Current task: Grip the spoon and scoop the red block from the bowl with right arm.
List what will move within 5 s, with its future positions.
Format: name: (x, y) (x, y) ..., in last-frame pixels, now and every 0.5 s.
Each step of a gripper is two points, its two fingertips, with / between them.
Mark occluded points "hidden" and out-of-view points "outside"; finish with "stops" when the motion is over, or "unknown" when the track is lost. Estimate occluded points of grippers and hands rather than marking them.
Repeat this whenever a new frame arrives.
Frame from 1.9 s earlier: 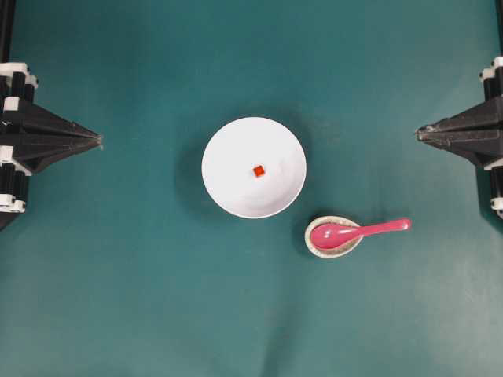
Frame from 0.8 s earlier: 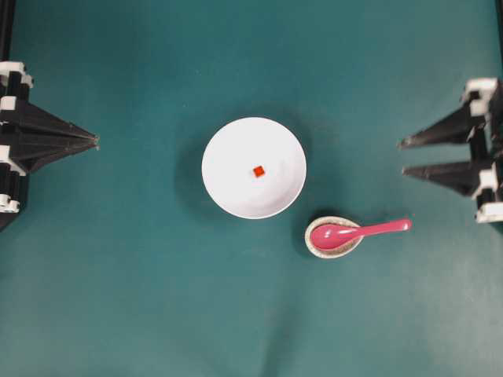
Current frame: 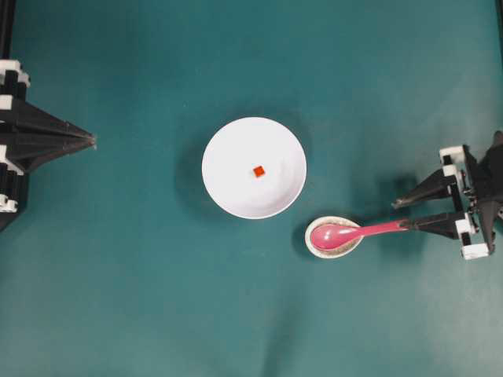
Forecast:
pink spoon: (355, 232) (355, 232) (353, 232) (349, 231) (344, 230) (325, 222) (316, 163) (309, 152) (301, 158) (293, 164) (281, 171)
small red block: (259, 171) (259, 171) (259, 171) (259, 171) (259, 171) (259, 171) (259, 171) (257, 172) (255, 173) (253, 173) (242, 174)
robot's left gripper: (76, 137)/(75, 146) (77, 138)/(76, 147) (78, 139)/(78, 148) (80, 140)/(79, 149) (81, 141)/(80, 150) (66, 137)/(65, 145) stops
robot's right gripper: (410, 236)/(401, 197) (397, 244)/(389, 205) (399, 247)/(391, 209) (398, 247)/(390, 211) (391, 244)/(386, 218) (365, 245)/(360, 217) (359, 180)/(361, 151) (338, 161)/(344, 133) (319, 167)/(326, 141) (307, 174)/(314, 149) (292, 186)/(298, 160)

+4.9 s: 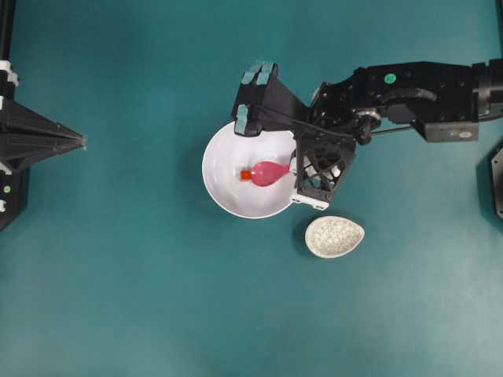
pink spoon: (285, 171) (264, 167) (255, 167) (261, 167) (283, 170) (316, 182) (354, 219) (357, 228) (357, 232) stops
small red block: (246, 175) (224, 171) (221, 171) (229, 183) (244, 182) (258, 178) stops
robot's right gripper: (294, 184)/(300, 158) (276, 183)/(282, 157) (265, 182)/(273, 158) (276, 183)/(284, 161) (281, 181)/(288, 163) (350, 193)/(357, 176) (382, 237)/(388, 222) (379, 240)/(389, 220) (396, 239)/(409, 205) (412, 245)/(415, 201) (410, 268)/(398, 223)

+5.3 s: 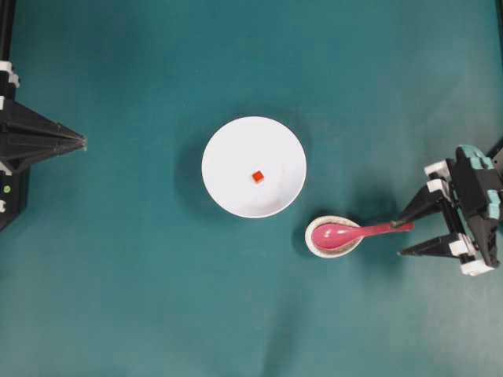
pink spoon: (357, 232) (357, 232) (357, 233) (357, 233) (354, 229) (337, 221) (317, 181) (306, 163) (300, 165) (290, 173) (272, 171)
small red block: (258, 177) (258, 177) (258, 177) (258, 177) (258, 177) (258, 177) (258, 177) (258, 177) (258, 177) (251, 174) (236, 167)
robot's right gripper: (411, 265)/(395, 221) (400, 247)/(389, 203) (399, 249)/(389, 206) (400, 244)/(391, 210) (399, 241)/(392, 213) (381, 239)/(374, 211) (362, 198)/(361, 166) (326, 158)/(336, 129) (310, 184)/(321, 156) (302, 188)/(312, 161) (277, 188)/(287, 161)

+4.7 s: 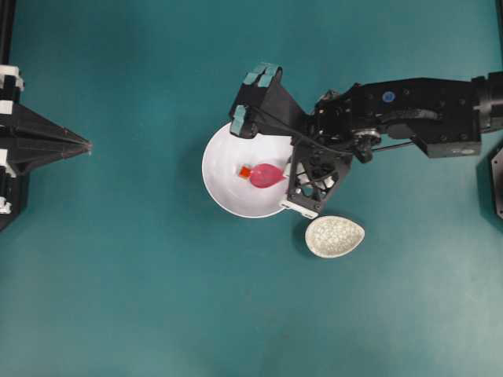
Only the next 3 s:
pink spoon: (283, 174) (264, 169) (251, 161) (251, 157) (263, 162) (276, 154) (281, 144)
small red block: (245, 172) (229, 163) (217, 157) (218, 154) (235, 159) (249, 149) (251, 139)
robot's right gripper: (288, 188)/(298, 161) (272, 184)/(282, 157) (259, 174)/(271, 148) (265, 172)/(277, 147) (293, 180)/(303, 155) (317, 171)/(323, 143) (329, 162)/(334, 133)

